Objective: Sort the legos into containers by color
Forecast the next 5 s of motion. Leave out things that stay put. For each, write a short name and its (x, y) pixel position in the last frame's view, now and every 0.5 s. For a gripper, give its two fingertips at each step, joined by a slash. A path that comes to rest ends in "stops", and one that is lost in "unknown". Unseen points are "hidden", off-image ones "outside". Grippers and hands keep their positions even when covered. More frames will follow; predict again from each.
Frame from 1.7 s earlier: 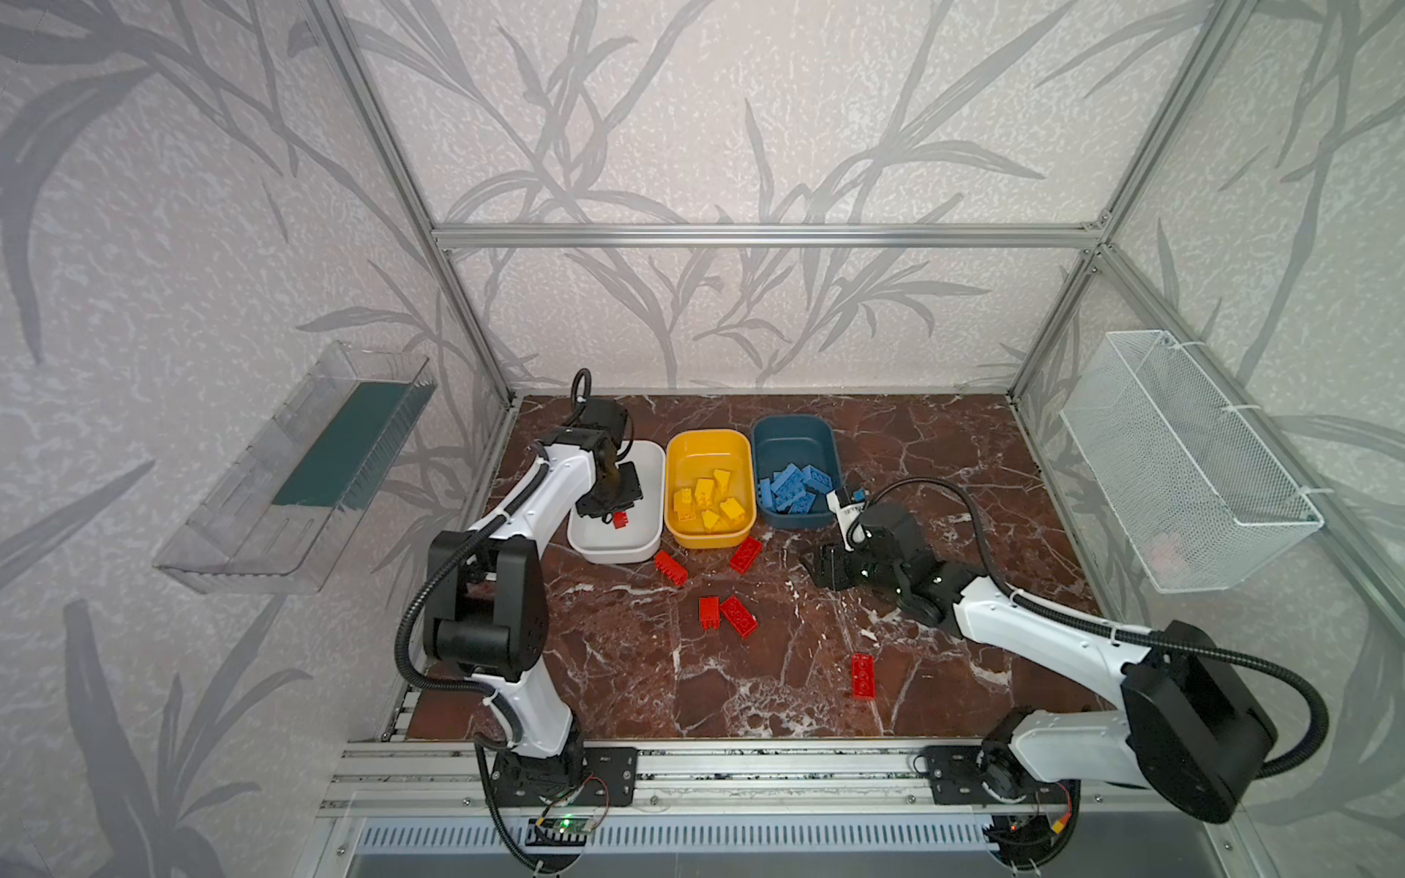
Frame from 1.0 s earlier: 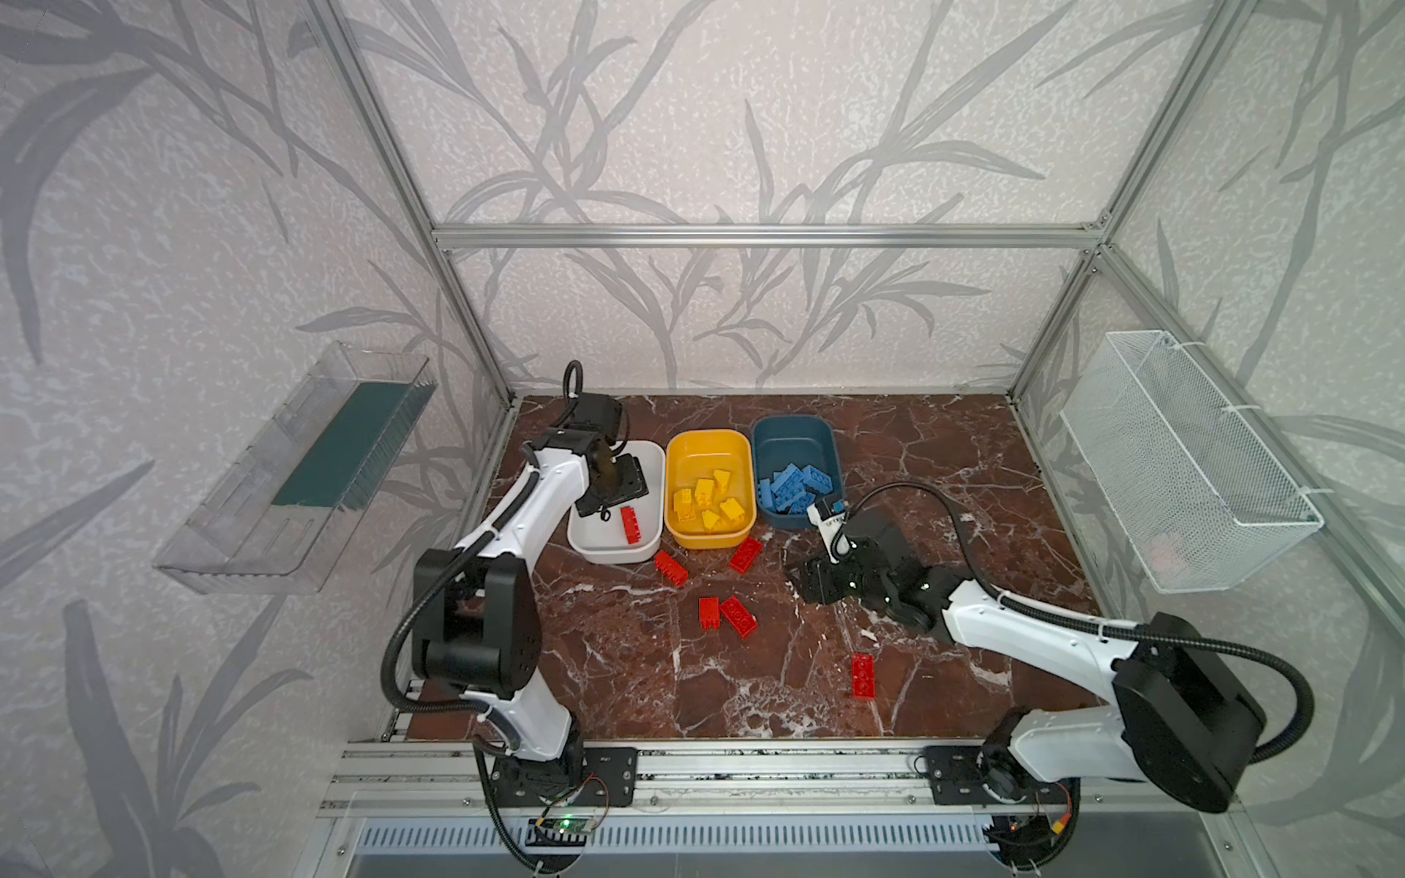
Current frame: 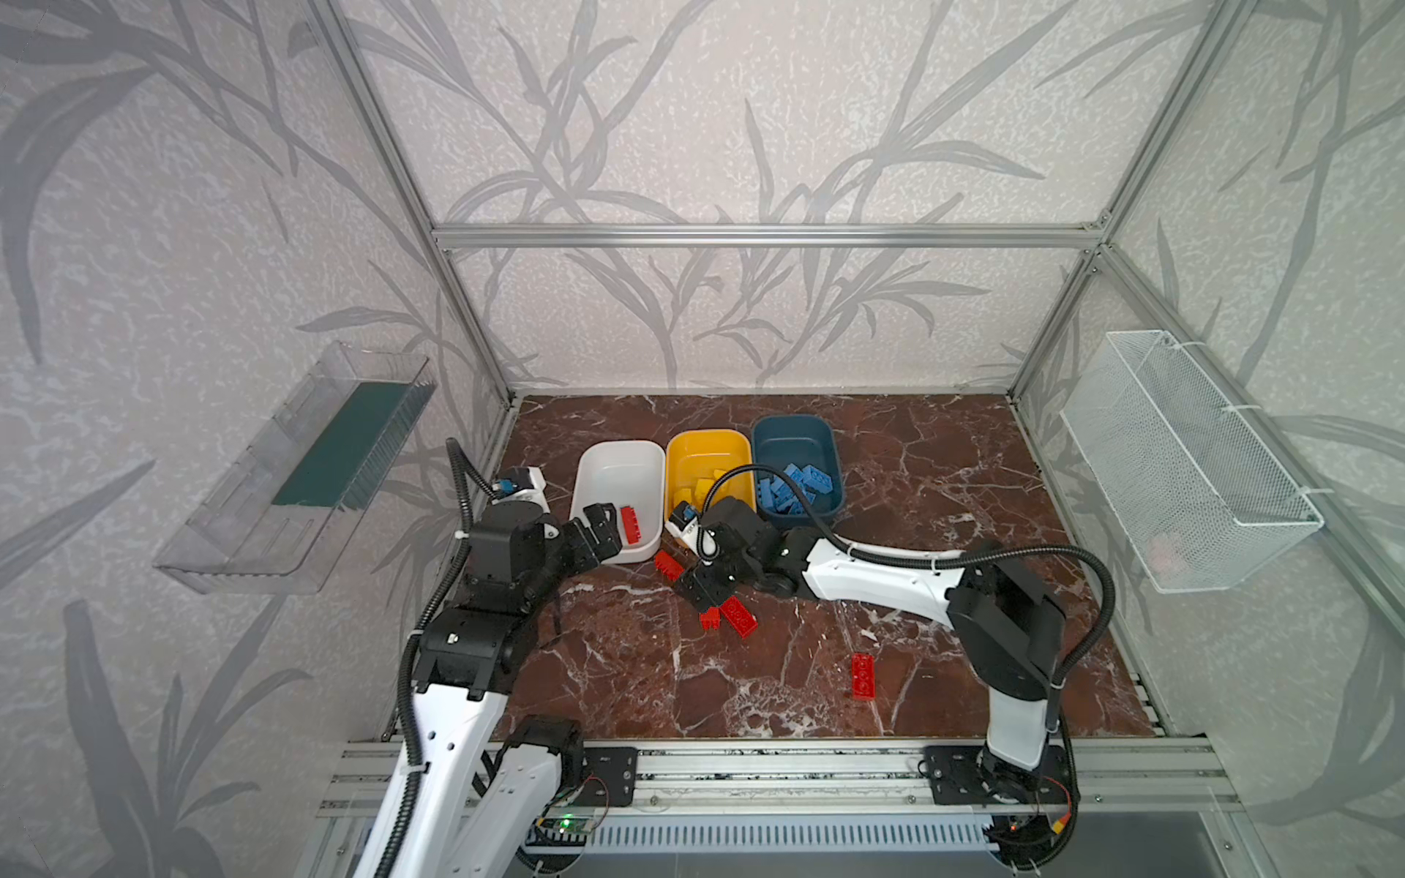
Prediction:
red lego brick: (670, 566) (670, 566) (669, 566) (669, 563) (649, 528) (638, 517) (632, 516) hidden (628, 518) stops
left gripper: (617, 549)/(606, 509) (616, 549)/(605, 509) (614, 549)/(603, 509) (611, 549)/(600, 509) (609, 550)/(598, 509) (610, 551)/(599, 509) (640, 553)/(631, 512) (685, 572)/(684, 536) (695, 614)/(722, 604) stops
right gripper: (694, 604)/(674, 579) (686, 597)/(667, 573) (678, 589)/(663, 569) (676, 580)/(664, 565) (661, 543)/(650, 525) (641, 525)/(630, 505) (677, 521)/(662, 502) (767, 538)/(755, 513) (828, 583)/(819, 555) stops

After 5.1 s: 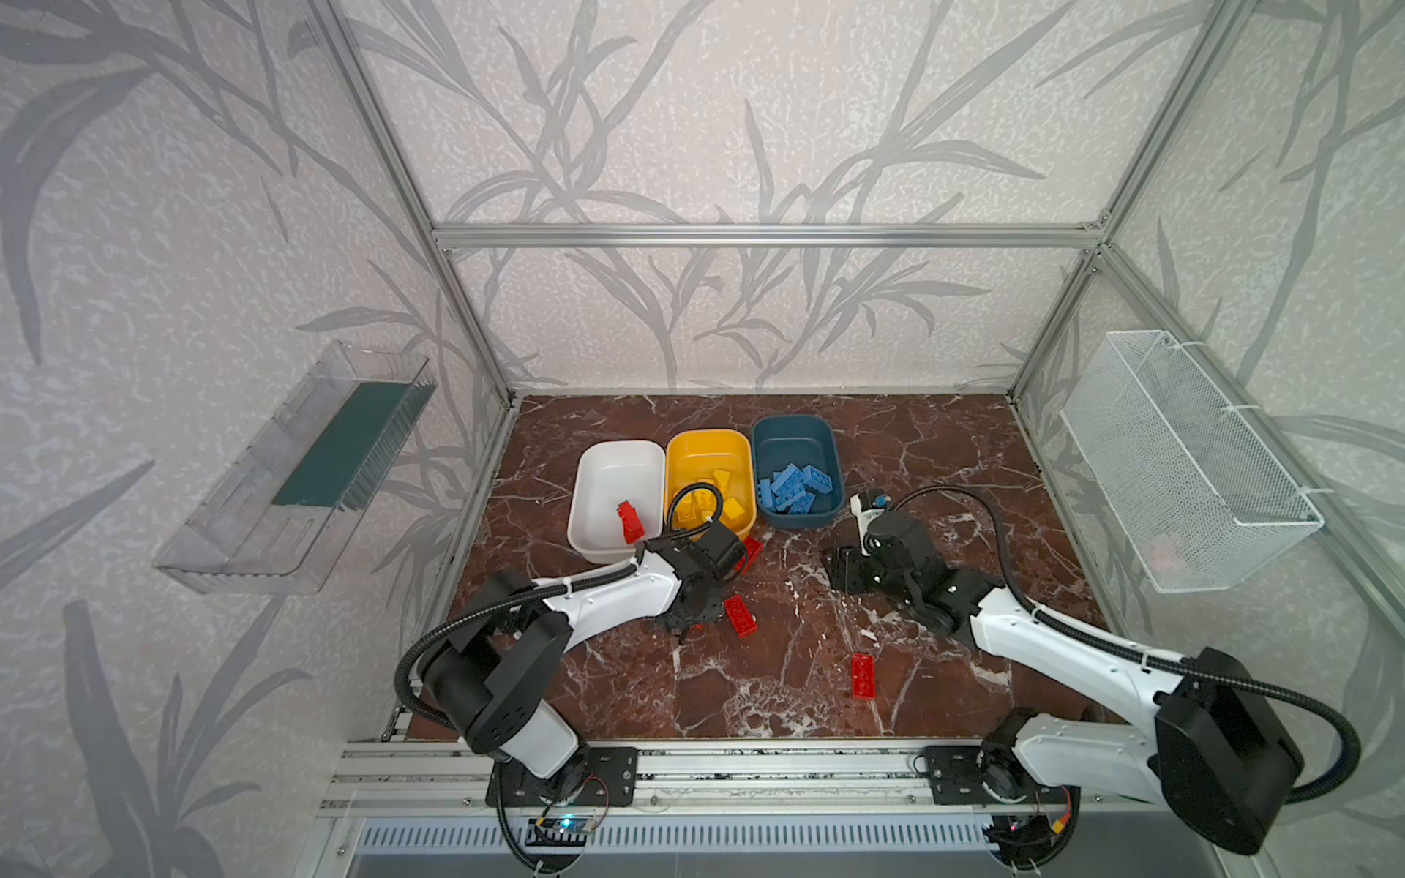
red lego brick: (740, 617) (740, 617) (740, 617) (740, 617) (740, 617) (740, 617) (740, 617) hidden (707, 597) (645, 524) (619, 496)
left gripper: (698, 617)/(720, 610) (665, 560)/(687, 551) (610, 516)/(630, 505) (595, 512)/(630, 492) (602, 499)/(625, 471) (632, 482)/(614, 447) (623, 524)/(605, 484) (620, 525)/(603, 485) (616, 520)/(600, 476) (599, 516)/(586, 472) (602, 522)/(589, 479)
right gripper: (834, 586)/(825, 558) (828, 597)/(817, 569) (825, 601)/(814, 573) (821, 604)/(809, 576) (799, 618)/(785, 590) (758, 644)/(742, 617) (739, 647)/(723, 623) (734, 635)/(721, 617) (718, 616)/(705, 597) (654, 546)/(643, 529) (629, 524)/(617, 504)

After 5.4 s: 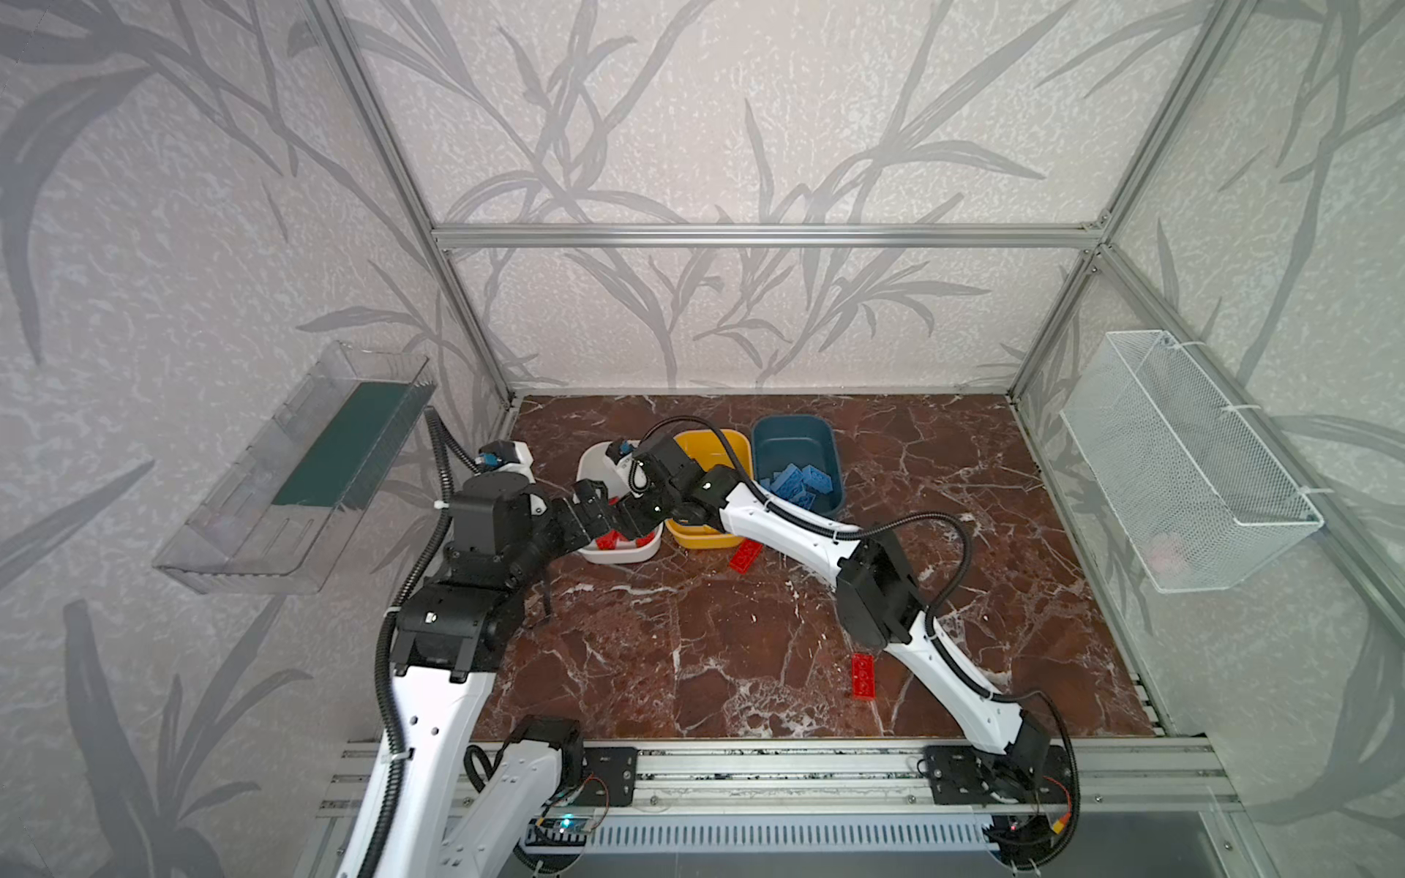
red lego brick: (746, 553) (746, 553) hidden hidden hidden hidden hidden hidden (626, 516) stops
left gripper: (610, 527)/(597, 487) (674, 540)/(672, 494) (708, 563)/(714, 523) (742, 586)/(756, 552) (747, 583)/(762, 560) (741, 579)/(756, 562) (701, 562)/(718, 547) (641, 534)/(660, 522) (610, 517)/(637, 503) (608, 502)/(640, 478) (631, 488)/(622, 451)
right gripper: (626, 533)/(610, 507) (733, 511)/(713, 487) (797, 545)/(777, 516) (861, 579)/(841, 545) (874, 586)/(854, 551) (874, 586)/(854, 551) (874, 586)/(854, 551) (874, 586)/(854, 551) (875, 588)/(856, 553) (879, 608)/(863, 574) (875, 648)/(863, 618)

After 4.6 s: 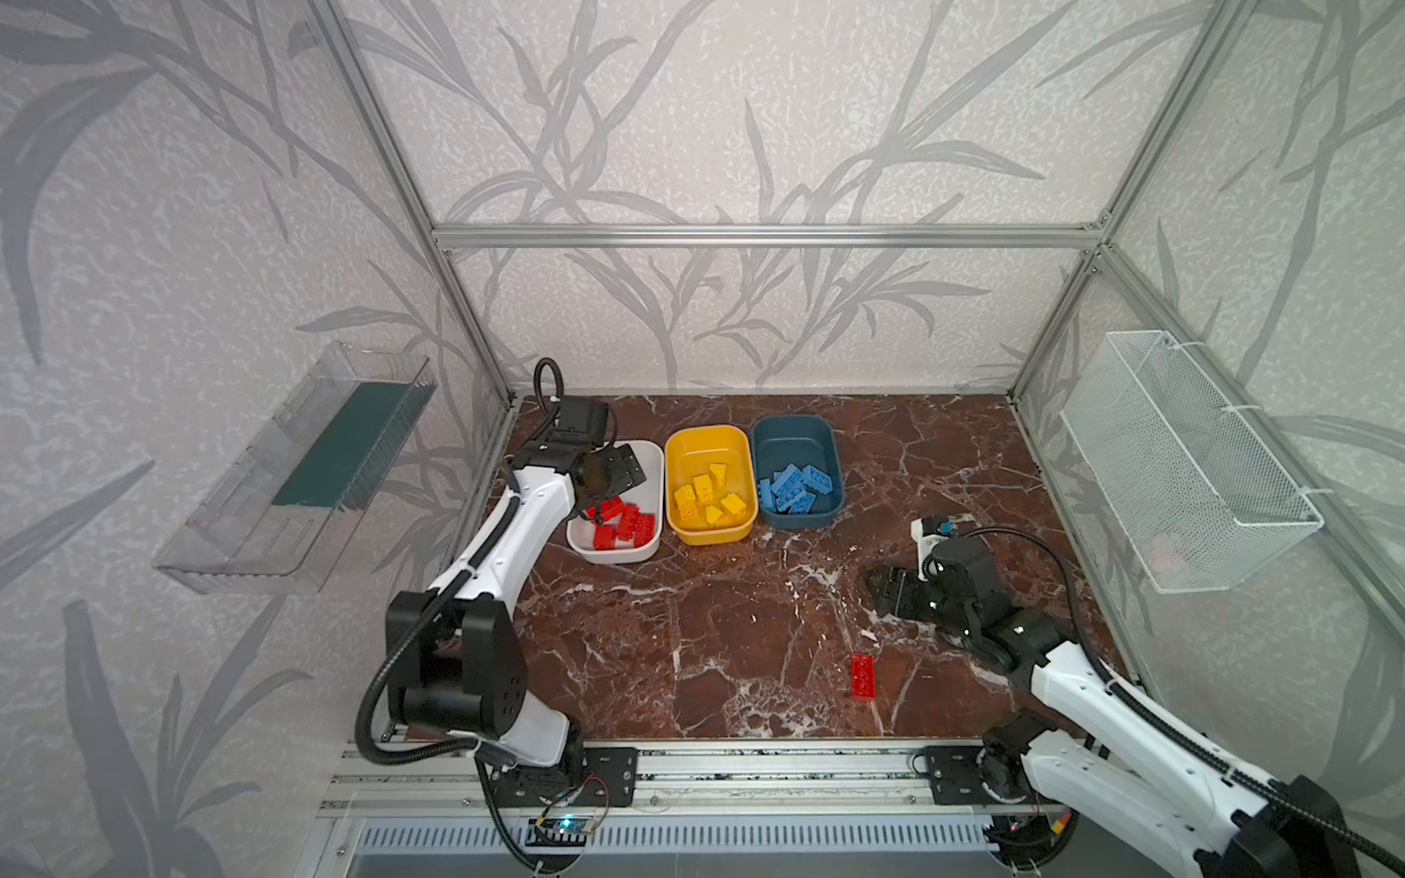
red lego brick: (863, 676) (863, 676) (863, 676) (863, 676) (858, 674) (755, 566) (645, 496) hidden (623, 518) stops
left gripper: (608, 498)/(641, 472) (637, 485)/(617, 446) (636, 507)/(620, 468) (639, 507)/(623, 468) (639, 507)/(623, 468) (619, 505)/(606, 461) (601, 507)/(591, 463) (615, 525)/(599, 483) (612, 507)/(597, 465) (623, 495)/(604, 460) (621, 515)/(604, 486)
right gripper: (880, 612)/(865, 579) (874, 656)/(863, 628) (859, 670)/(849, 643) (850, 687)/(836, 661) (847, 680)/(836, 663) (762, 577)/(749, 558) (654, 509)/(643, 492) (628, 507)/(615, 481) (661, 498)/(645, 479) (825, 501)/(813, 475) (935, 558)/(928, 526)

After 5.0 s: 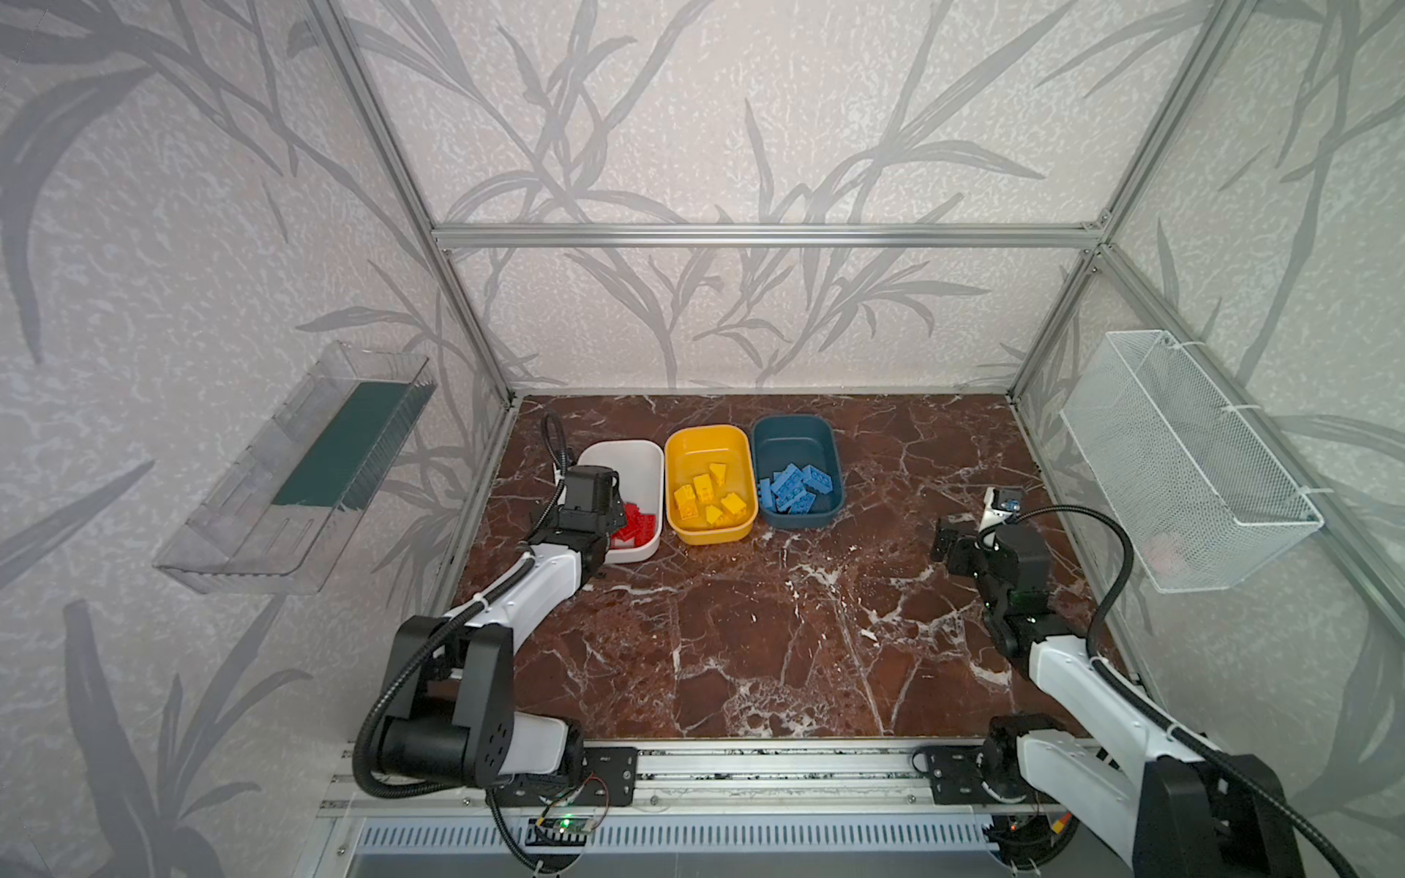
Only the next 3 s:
left gripper: (621, 516)/(604, 487) (612, 525)/(588, 503) (617, 529)/(586, 518) stops
right gripper: (942, 562)/(935, 529) (937, 560)/(931, 531) (920, 571)/(915, 536) (904, 540)/(899, 509) (901, 547)/(897, 516) stops

